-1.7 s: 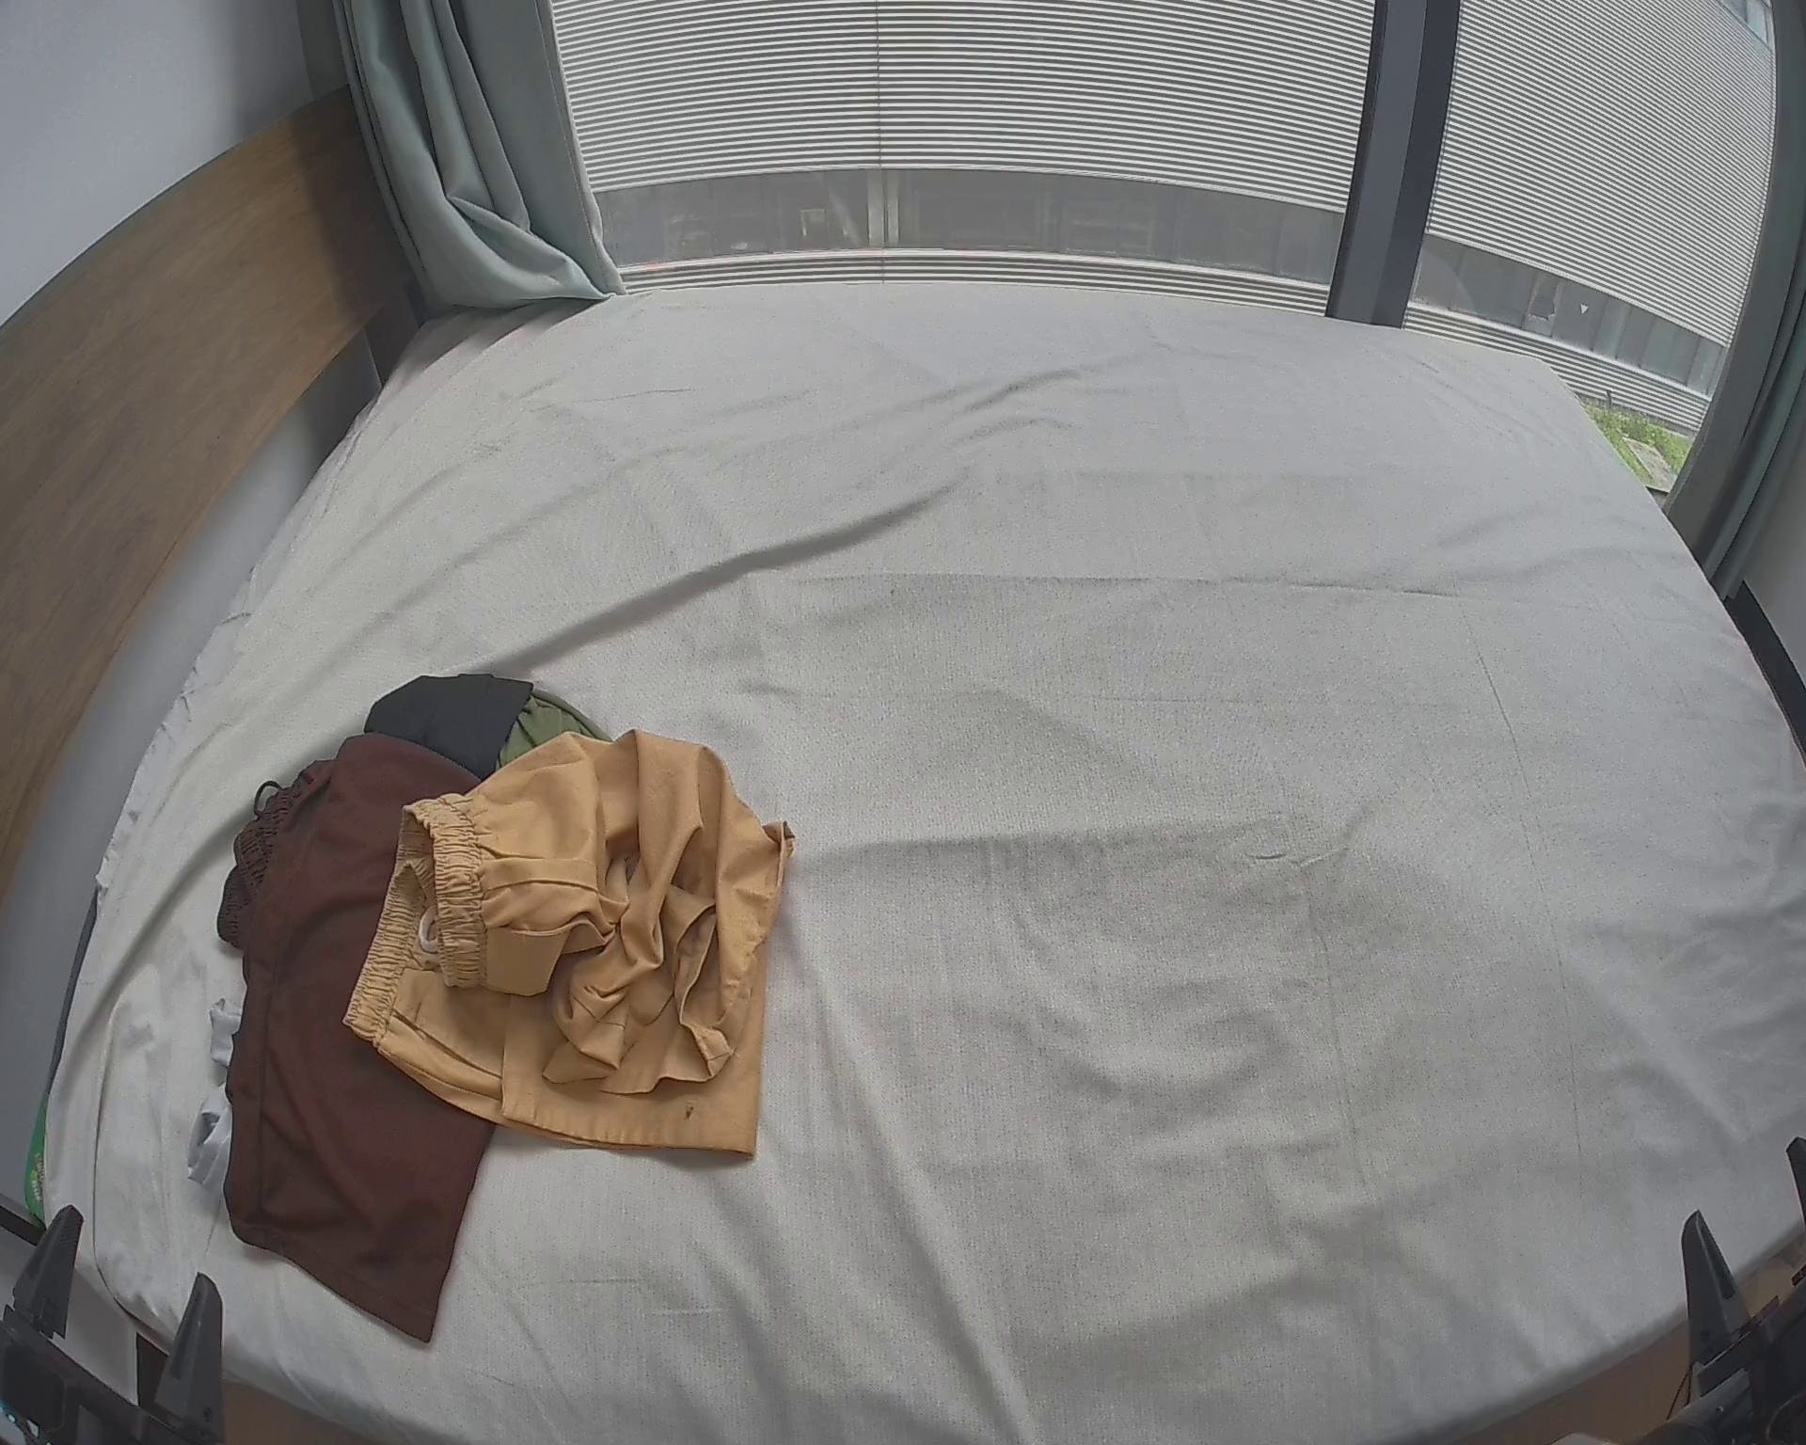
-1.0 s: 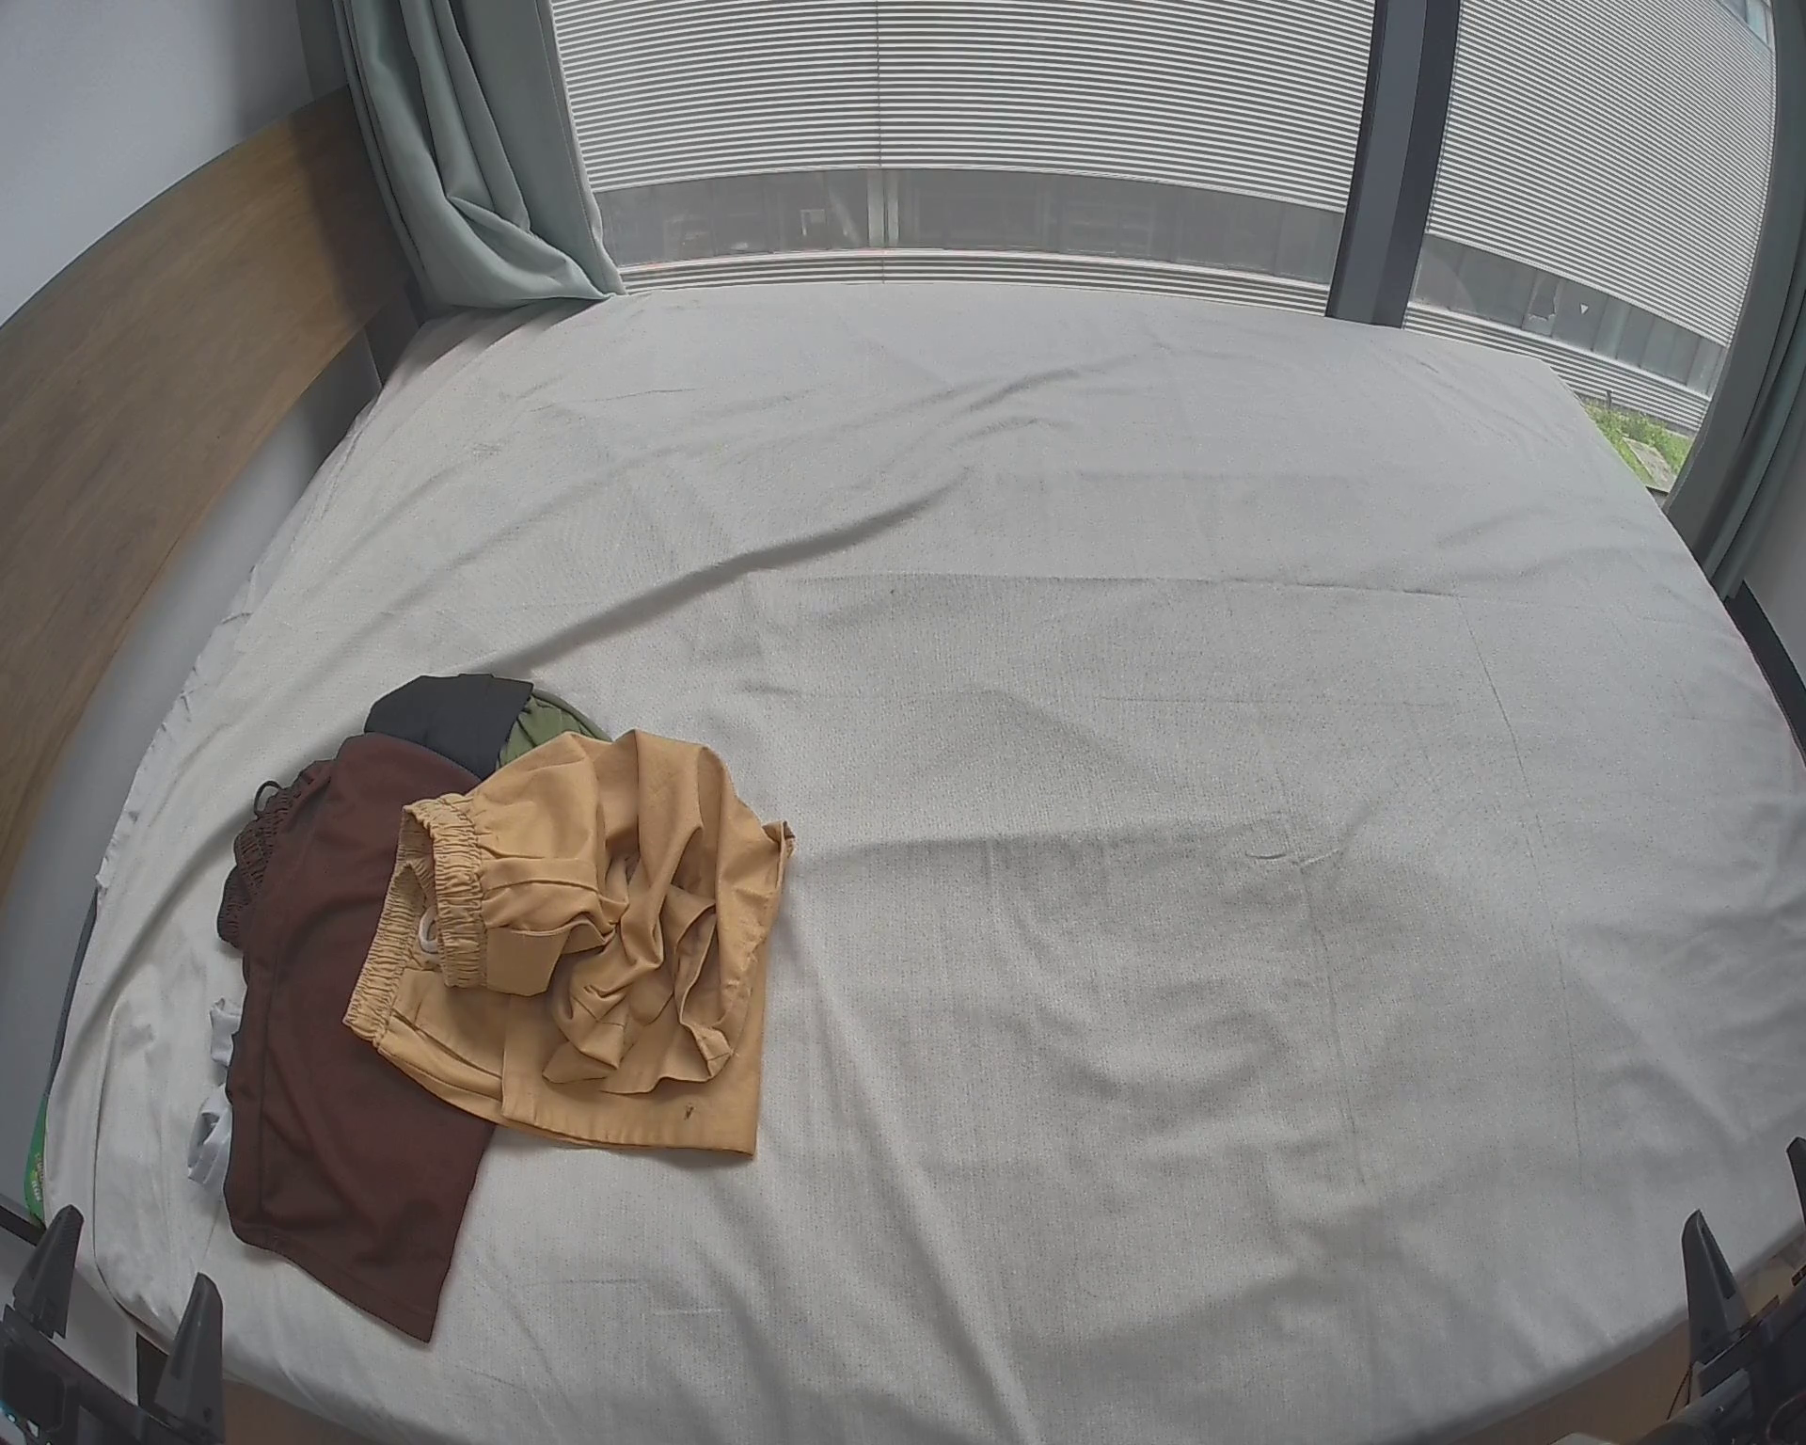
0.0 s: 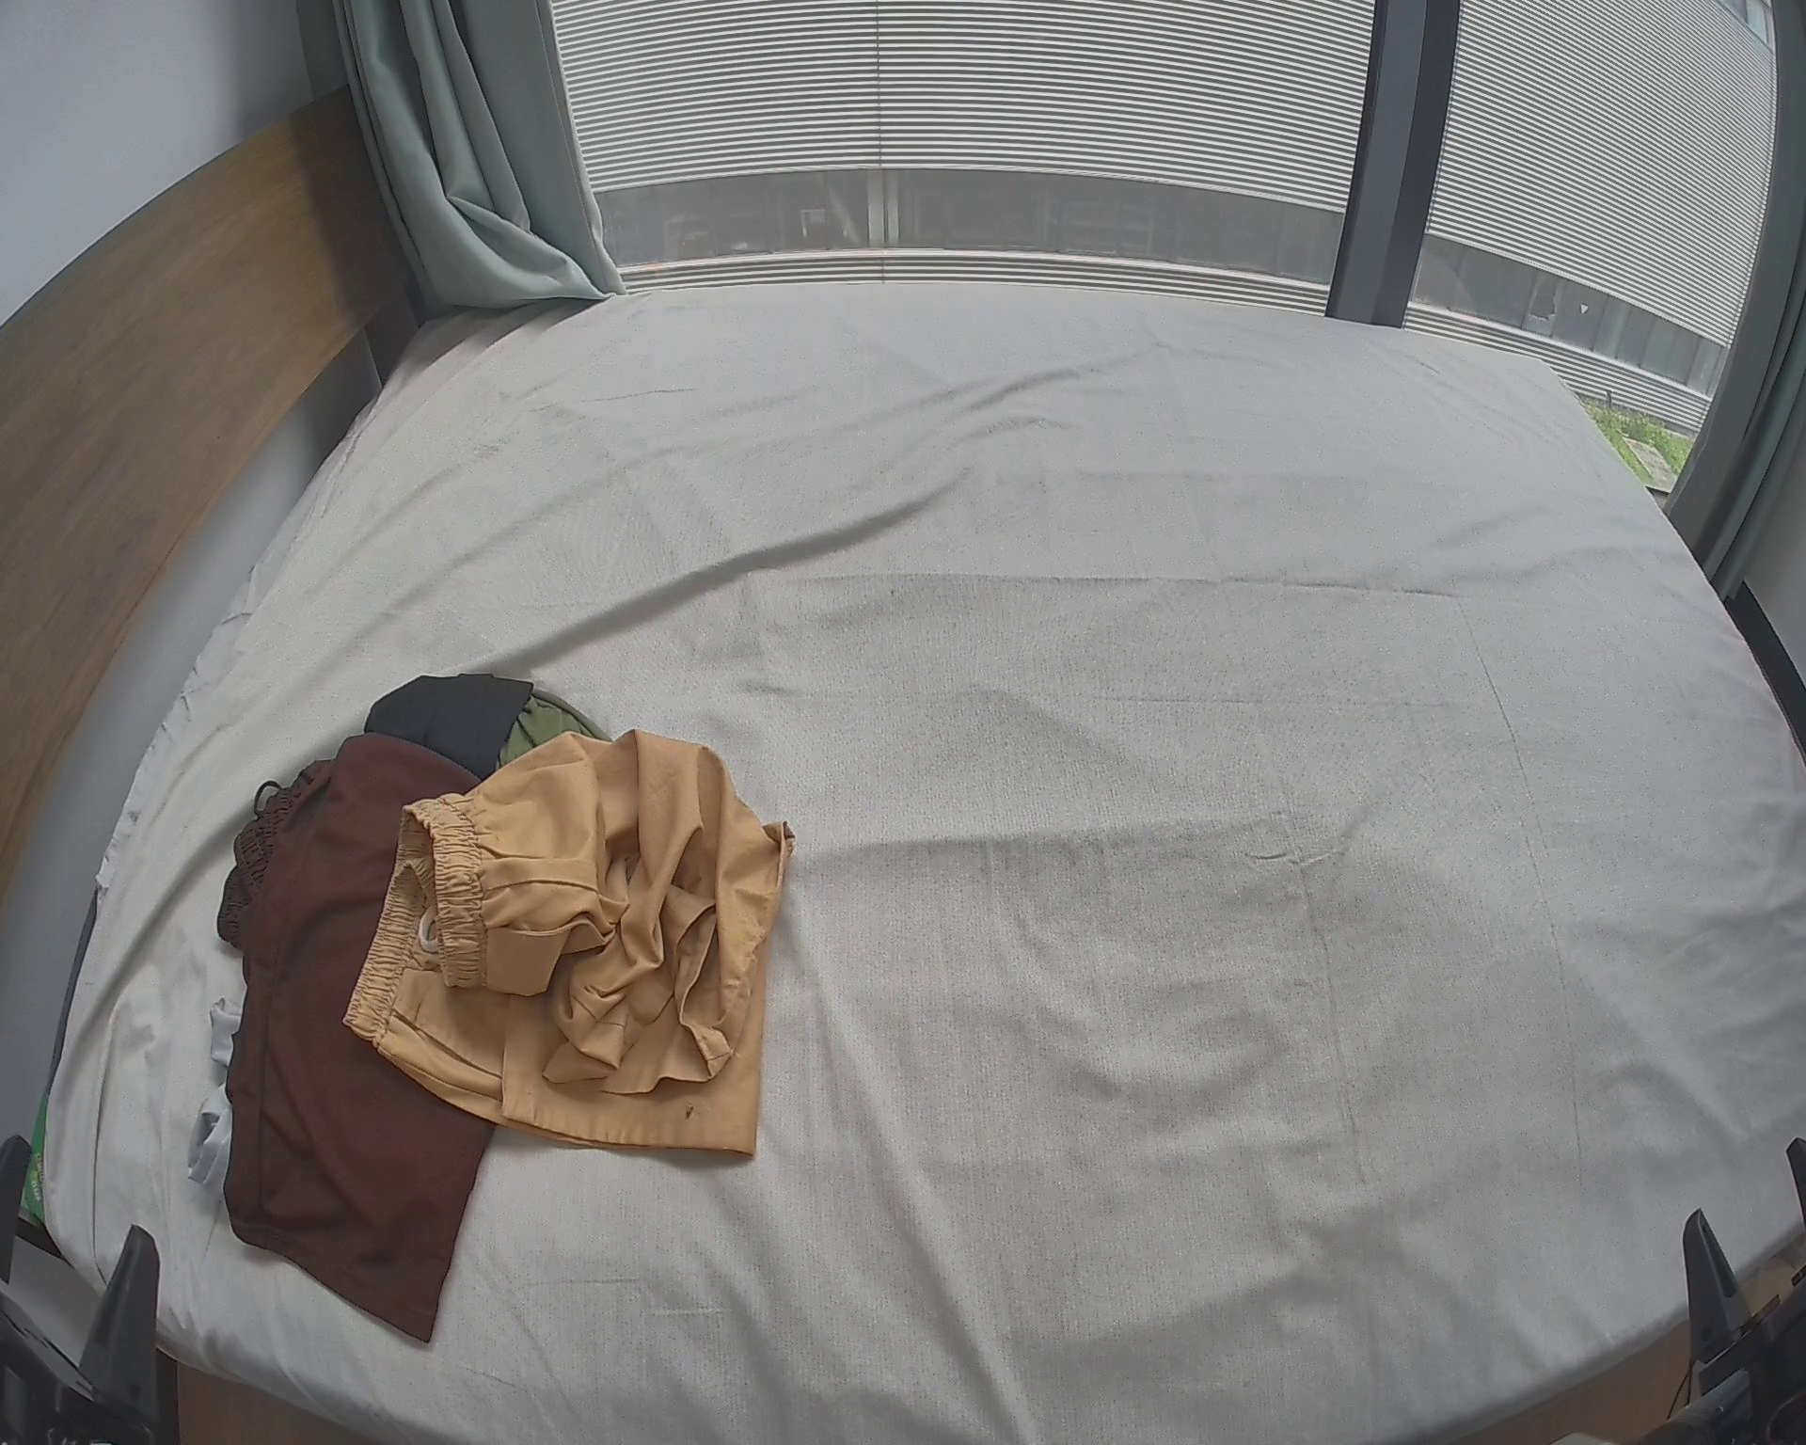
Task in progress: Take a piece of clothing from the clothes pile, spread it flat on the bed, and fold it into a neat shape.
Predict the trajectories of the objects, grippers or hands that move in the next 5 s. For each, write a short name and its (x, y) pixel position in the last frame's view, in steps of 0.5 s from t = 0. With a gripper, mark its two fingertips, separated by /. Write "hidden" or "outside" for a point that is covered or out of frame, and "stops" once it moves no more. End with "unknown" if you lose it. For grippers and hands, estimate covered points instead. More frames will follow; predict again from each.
robot's left gripper: (27, 1141)/(141, 1230) (81, 1088)/(162, 1156) (161, 1008)/(234, 1037) (240, 985)/(322, 997) (293, 959)/(380, 959) (338, 927)/(424, 921) (373, 920)/(453, 910) (399, 916)/(472, 907) (408, 909)/(477, 899) (425, 910)/(484, 901) (480, 918)/(536, 921)

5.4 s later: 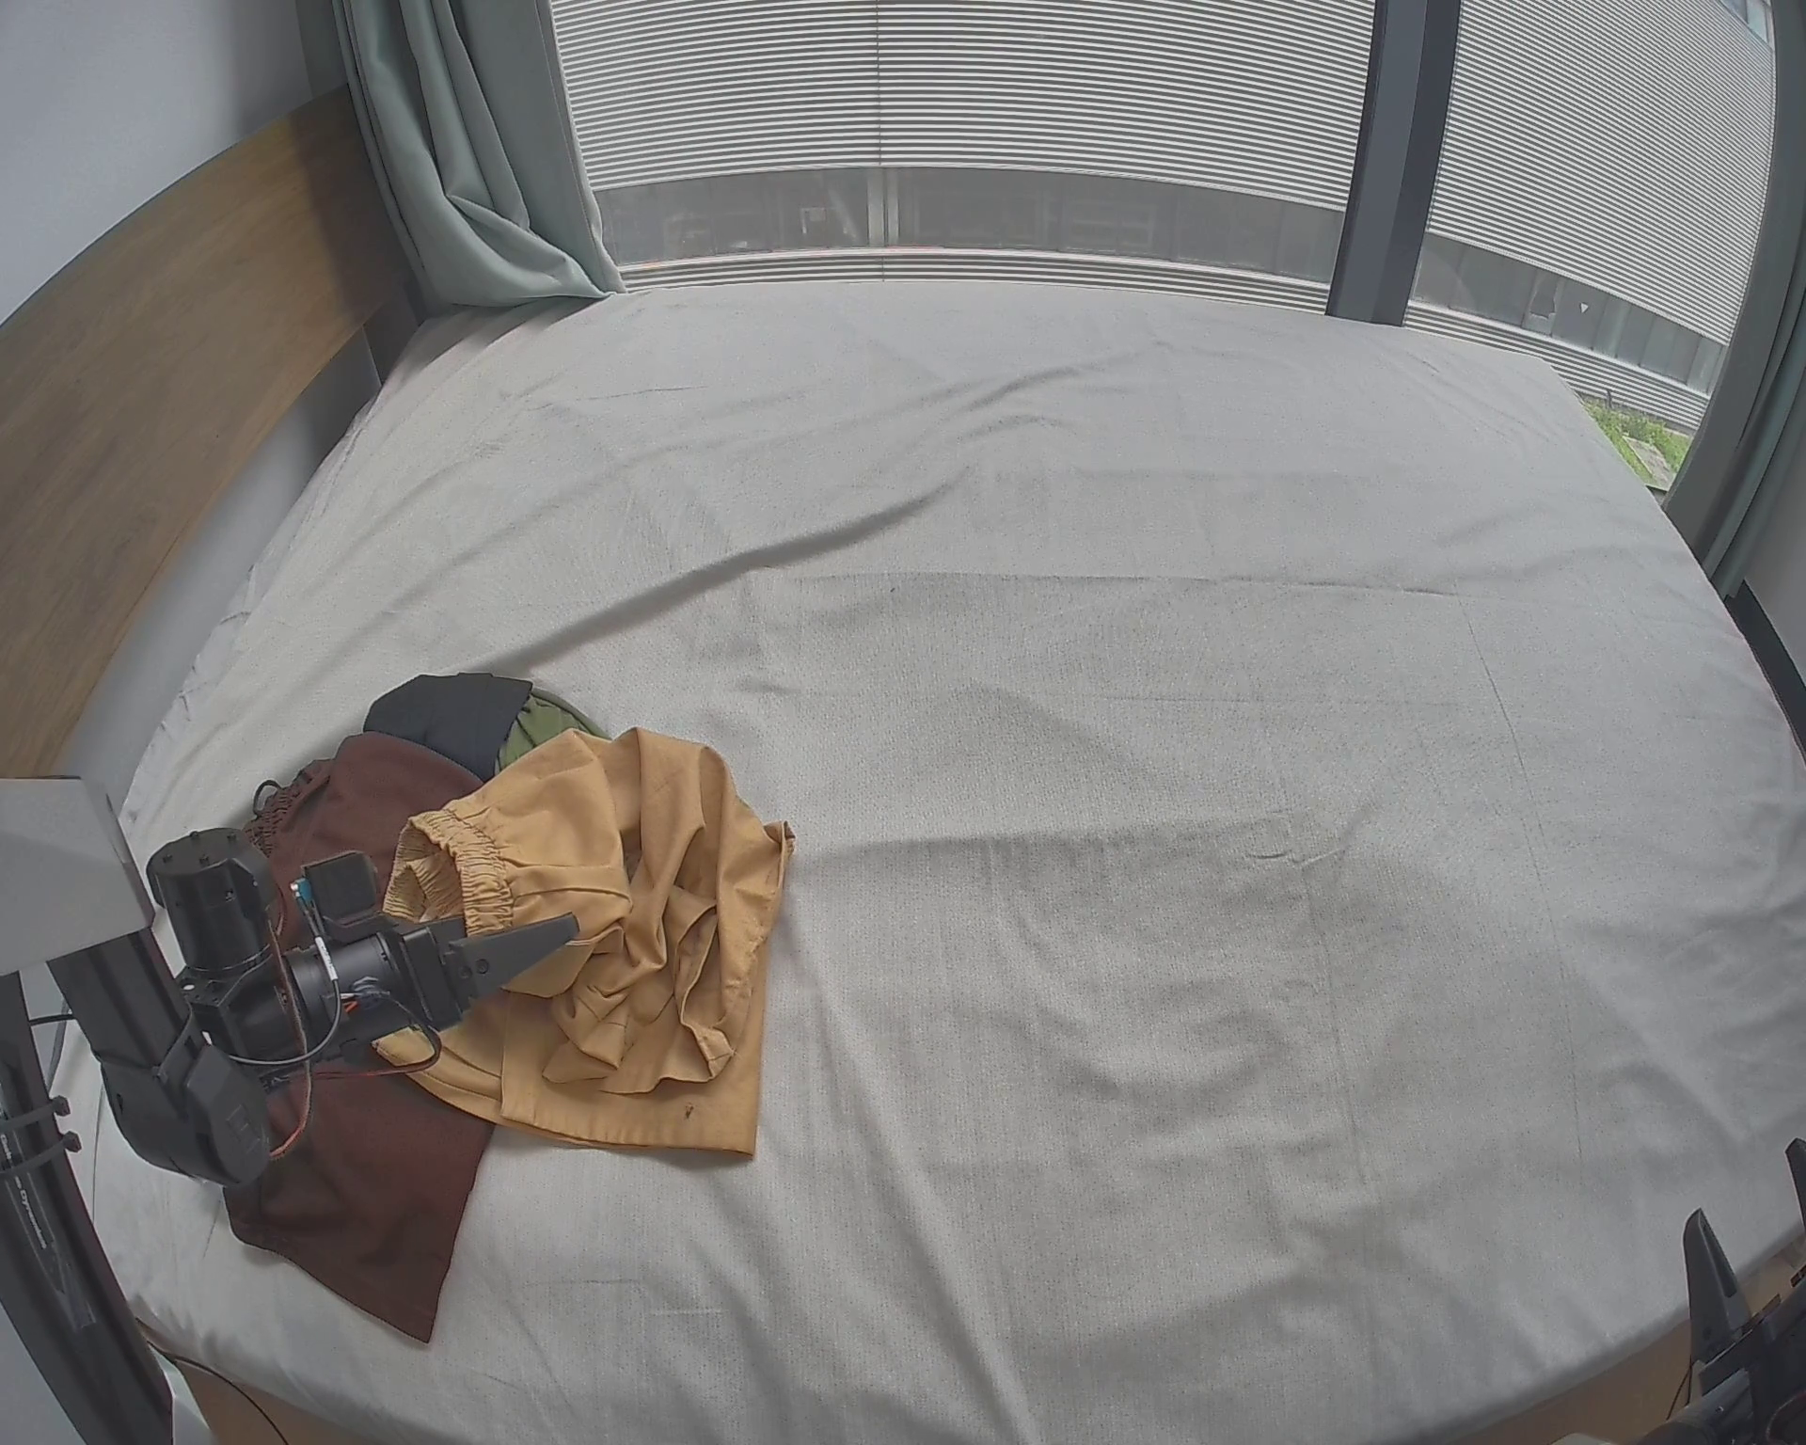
tan drawstring shorts: (590, 951) (593, 951) (593, 948) (593, 945) (595, 940) (591, 923) (596, 918) (607, 916) (619, 915) (652, 913) (716, 930)
robot's left gripper: (517, 917)/(574, 928) (541, 929)/(575, 935) (561, 936)/(563, 937) (530, 880)/(533, 878) (490, 845)/(491, 842) (463, 788)/(464, 784) (483, 767)/(485, 763) (509, 747)/(510, 743) (546, 710)/(549, 704) (642, 675)/(644, 667) (796, 691)/(799, 684)

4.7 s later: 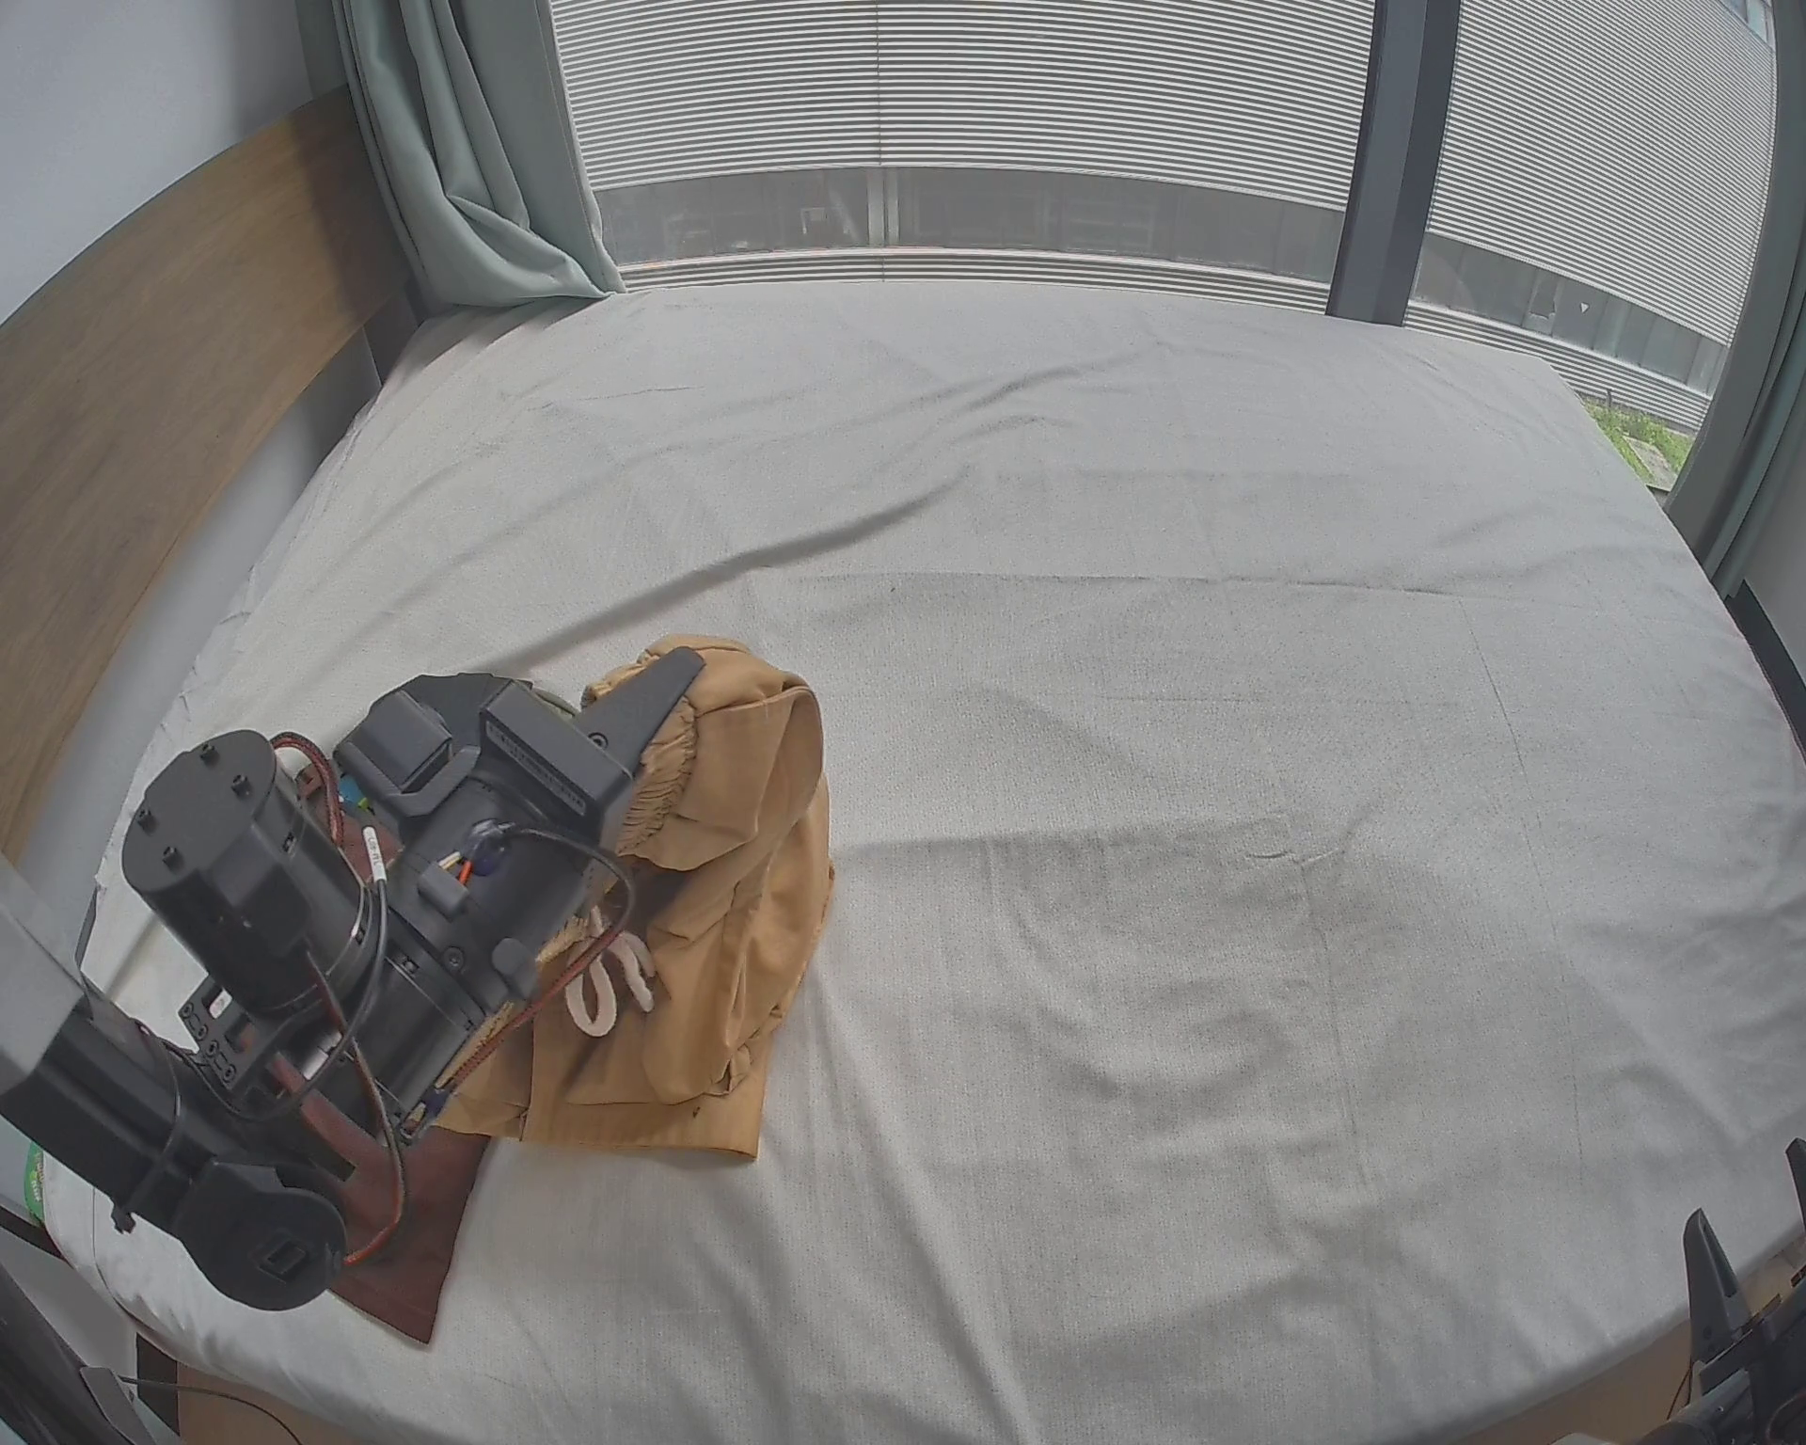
tan drawstring shorts: (669, 914) (748, 940) (875, 966) (1017, 1001) (1181, 1009) (1243, 956) (1136, 987) (1093, 1020) (1076, 1022) (1063, 1022) (1021, 1025)
robot's left gripper: (691, 675)/(694, 668) (864, 706)/(868, 699) (1052, 753)/(1057, 746) (1281, 797)/(1287, 791) (1451, 719)/(1459, 711) (1407, 433)/(1411, 418) (1144, 676)/(1149, 669) (1049, 796)/(1054, 792) (954, 790)/(959, 787) (879, 827)/(884, 828) (751, 849)/(757, 852)

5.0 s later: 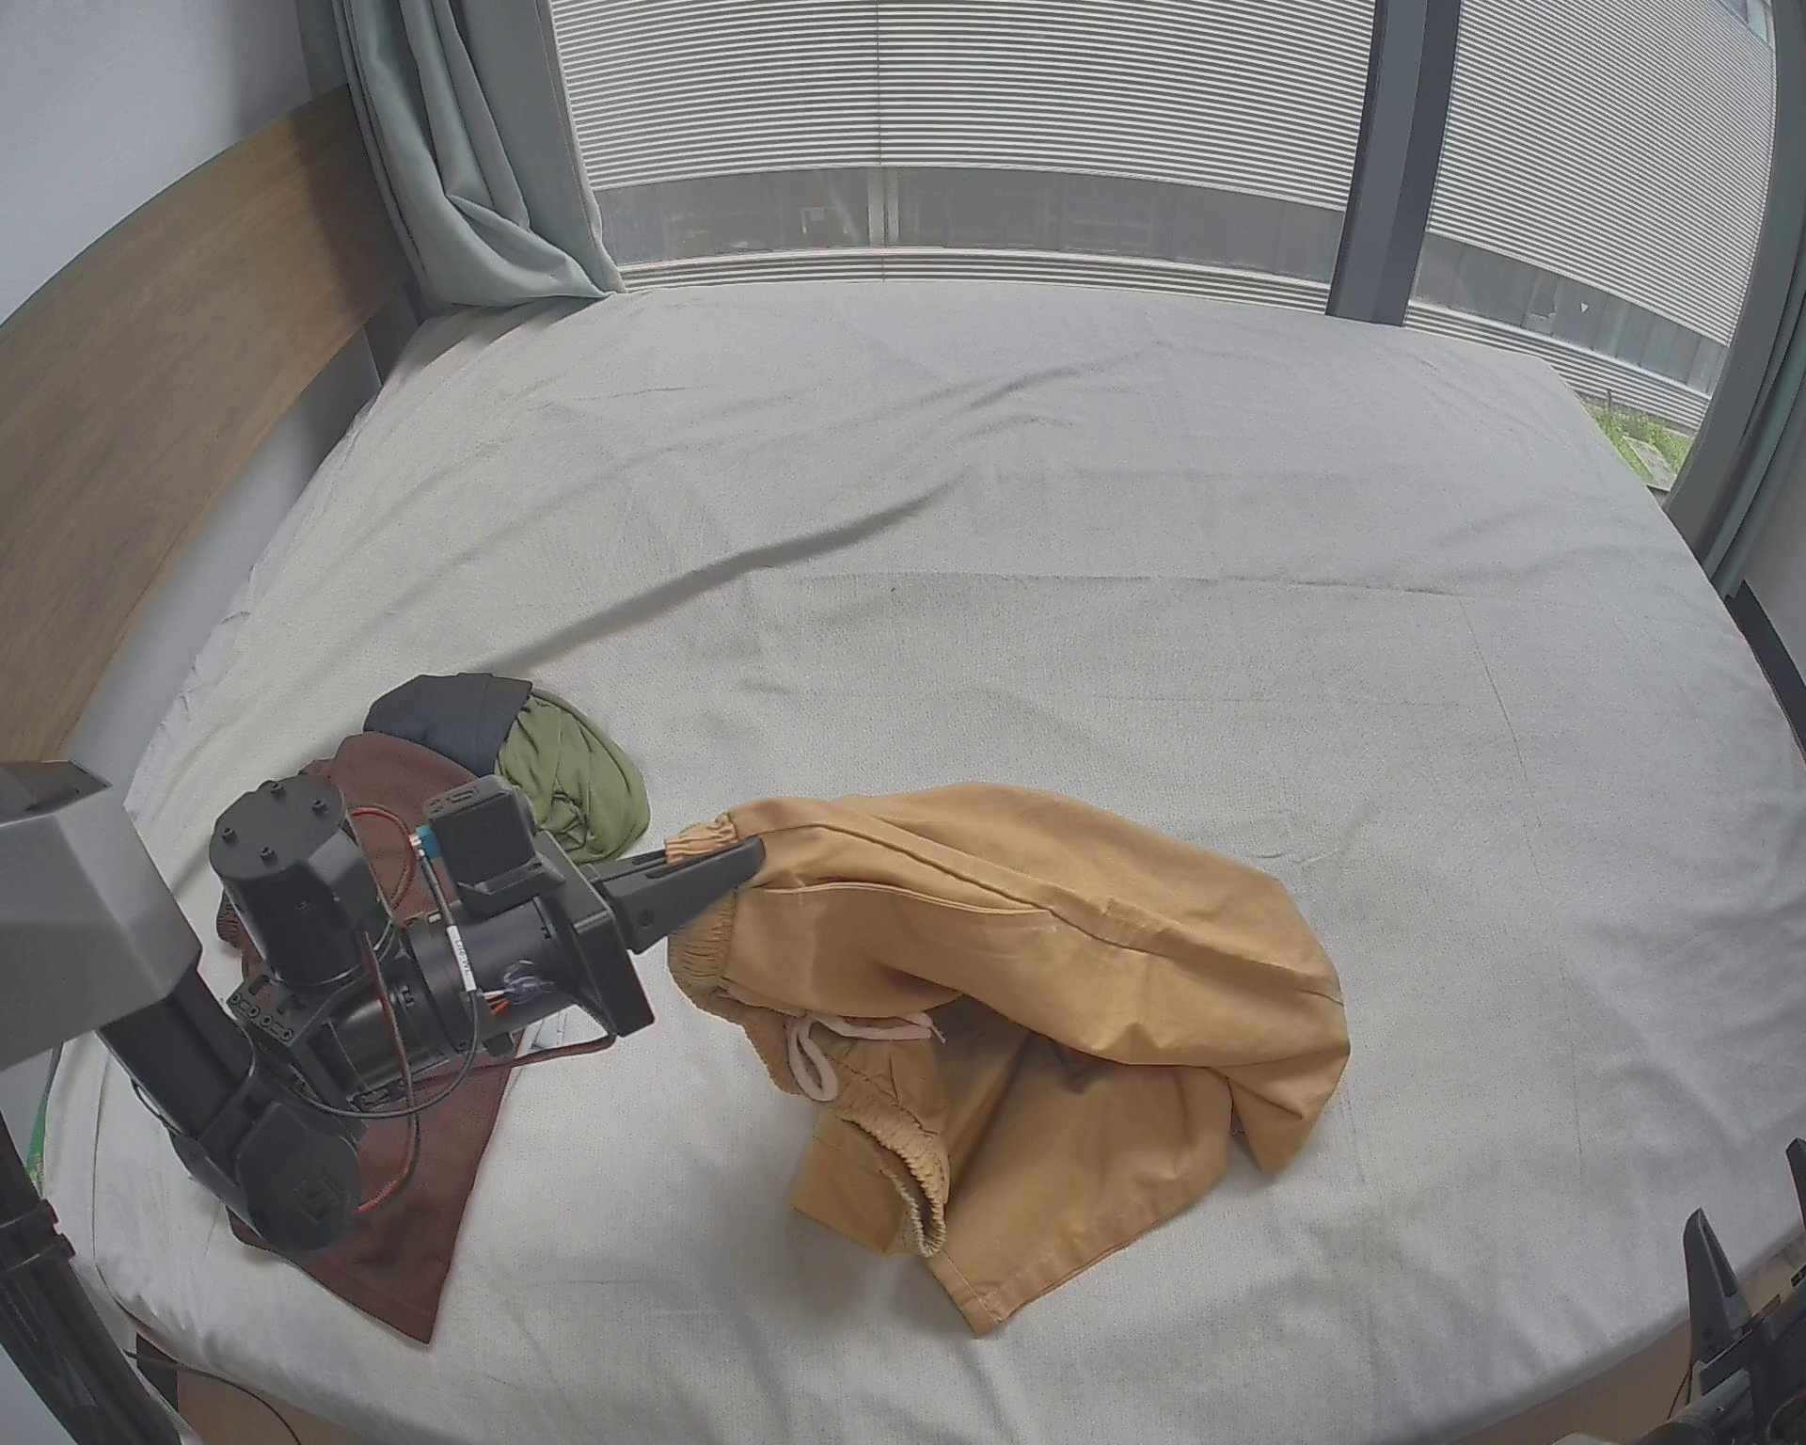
tan drawstring shorts: (1021, 1025) (976, 1033) (954, 1041) stops
robot's left gripper: (751, 849)/(757, 852) (663, 891)/(668, 895) (604, 915)/(609, 918) (594, 933)/(598, 936) (600, 937)/(605, 941) (603, 937)/(607, 940) (603, 936)/(608, 940) (603, 936)/(608, 940) (602, 942)/(607, 946) (599, 941)/(604, 945) (590, 934)/(594, 937)
robot's right gripper: (1698, 1212)/(1793, 1143) (1698, 1212)/(1793, 1144) (1697, 1213)/(1793, 1143) (1697, 1213)/(1793, 1143) (1714, 1198)/outside (1754, 1136)/outside (1702, 1007)/(1773, 942) (1591, 935)/(1661, 891) (1466, 930)/(1539, 892) (1398, 967)/(1463, 956) (1359, 965)/(1422, 968)

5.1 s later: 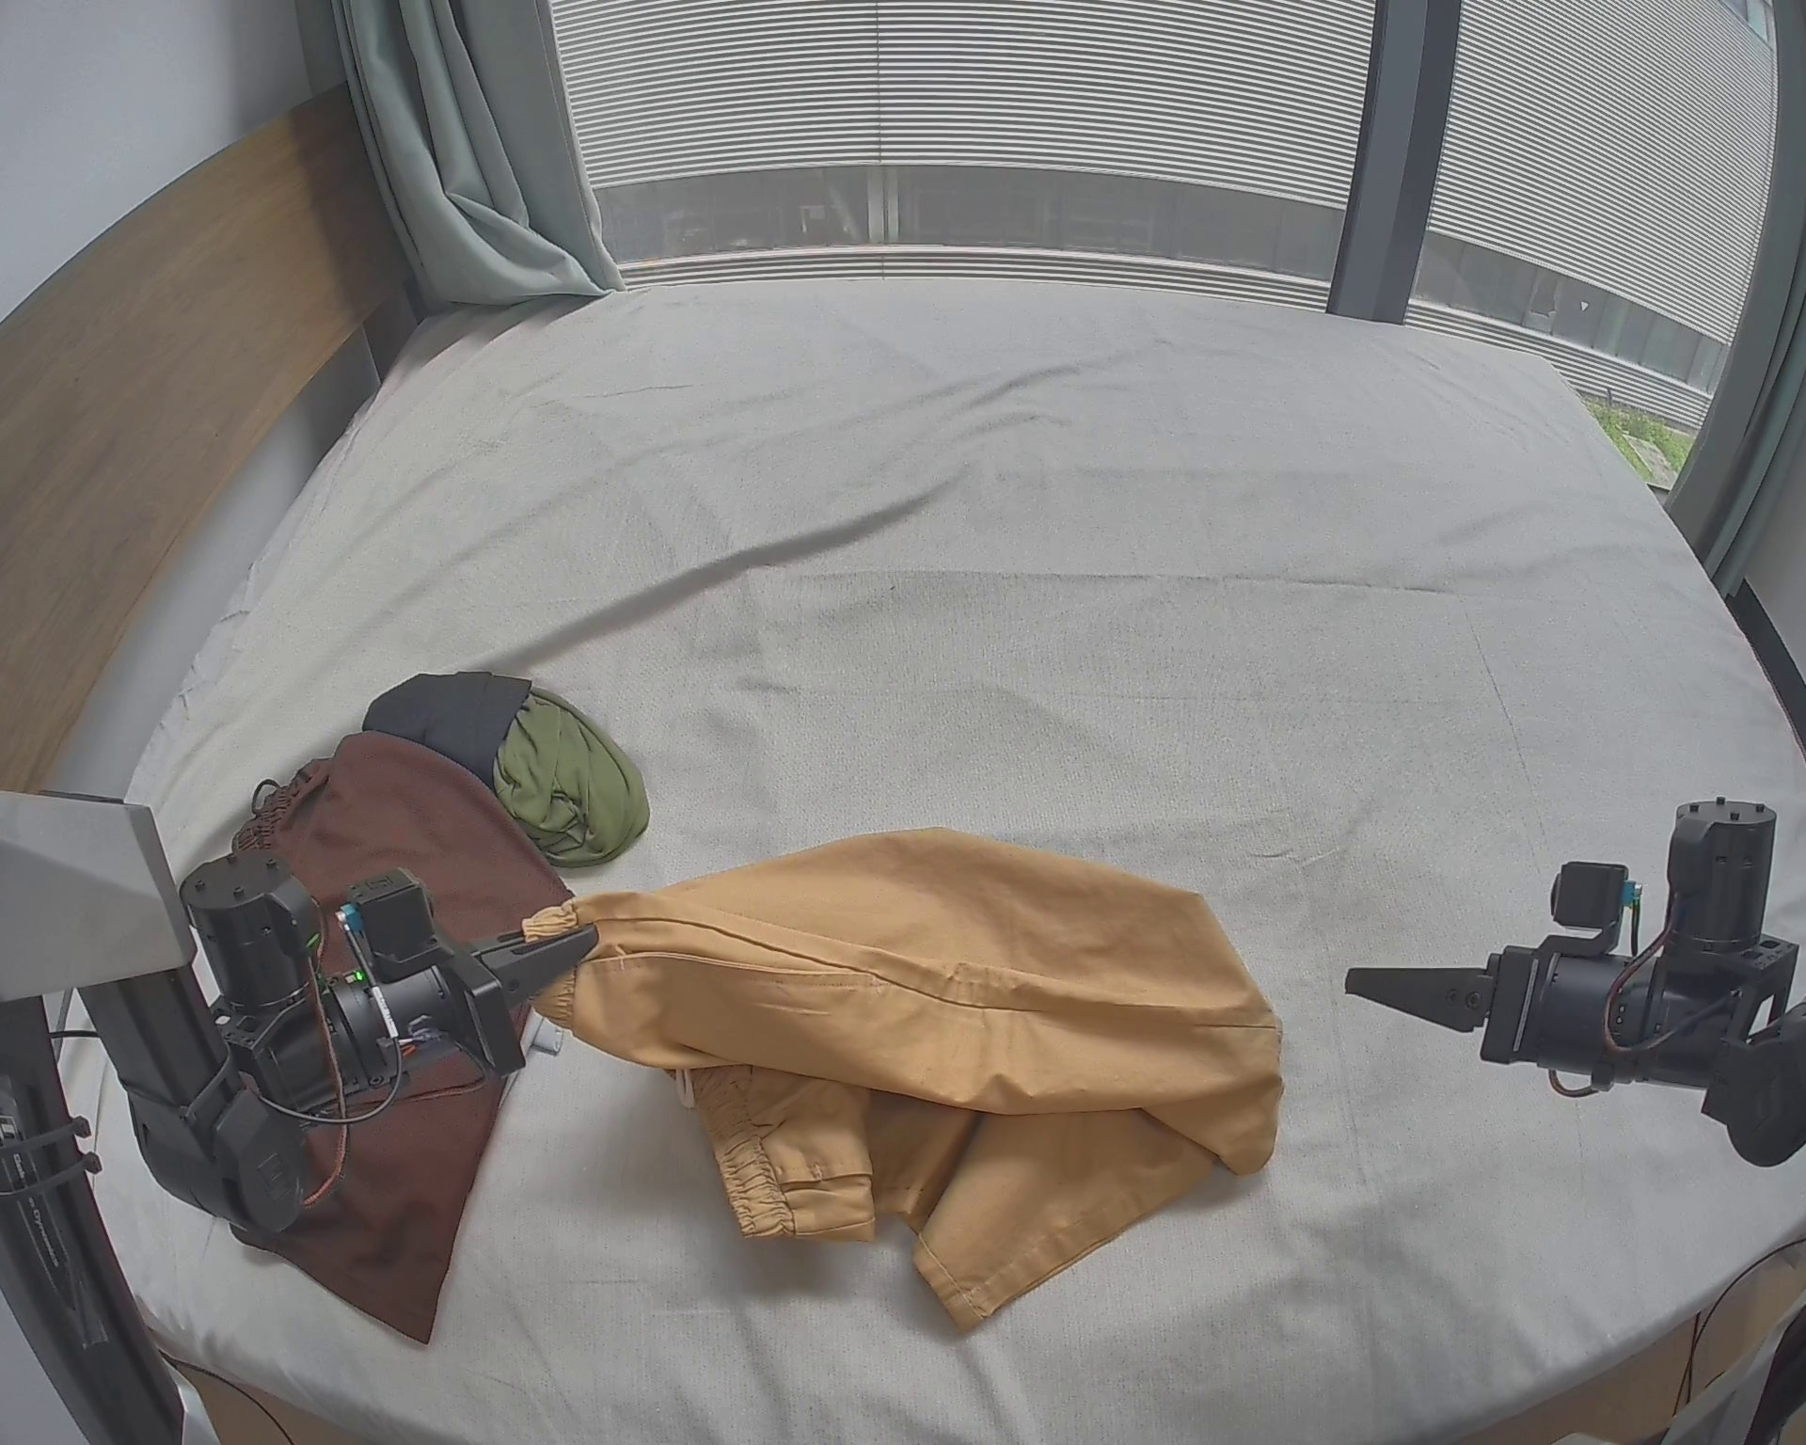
robot's right gripper: (1350, 976)/(1413, 980) (1308, 993)/(1370, 1008) (1262, 1006)/(1322, 1027) (1222, 1016)/(1277, 1043) (1192, 1046)/(1244, 1075) (1192, 1041)/(1237, 1067) (1276, 1012)/(1295, 1035) (1260, 1010)/(1283, 1024) (1236, 1012)/(1261, 1026) (1226, 1015)/(1251, 1027) (1214, 1020)/(1237, 1026)

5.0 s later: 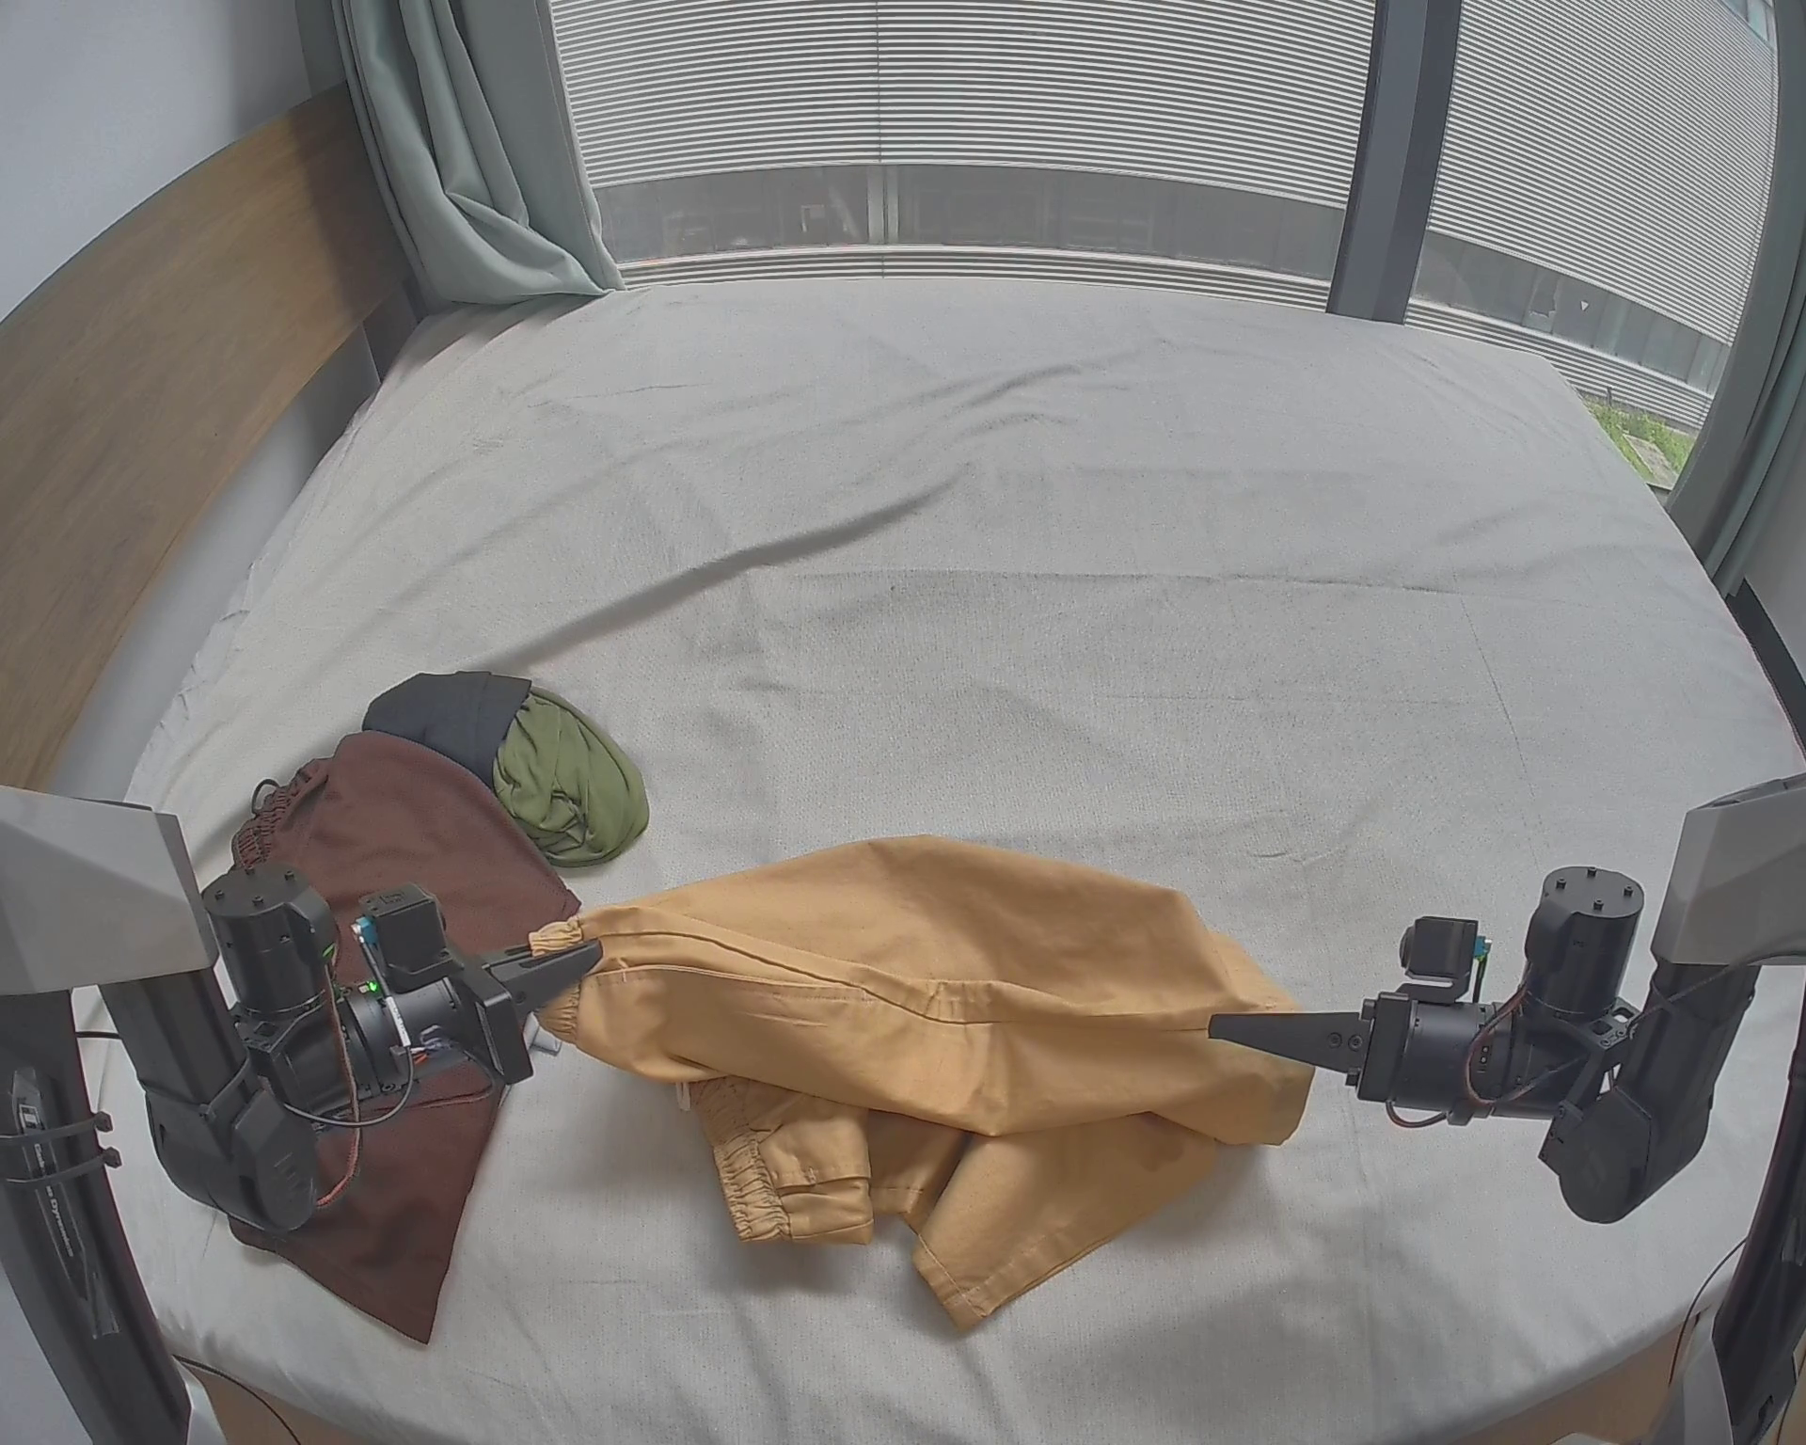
tan drawstring shorts: (951, 1050) (951, 1050) (951, 1047) (936, 1020) (920, 993) (915, 981) (896, 993) (880, 1001) (873, 1004) (886, 991) (908, 962)
robot's left gripper: (594, 948)/(598, 951) (594, 950)/(599, 954) (594, 947)/(599, 951) (580, 869)/(585, 872) (554, 776)/(559, 779) (545, 747)/(549, 749) (550, 752)/(555, 754) (548, 748)/(553, 750) (547, 746)/(551, 748) (554, 745)/(558, 748) (548, 731)/(553, 734)
robot's right gripper: (1214, 1020)/(1237, 1026) (1199, 1019)/(1219, 1020) (1211, 1011)/(1212, 1011) (1244, 980)/(1245, 980) (1291, 923)/(1291, 922) (1319, 885)/(1319, 885) (1268, 929)/(1268, 924) (1226, 974)/(1234, 958) (1215, 982)/(1216, 981) (1257, 923)/(1258, 921) (1328, 818)/(1328, 817)

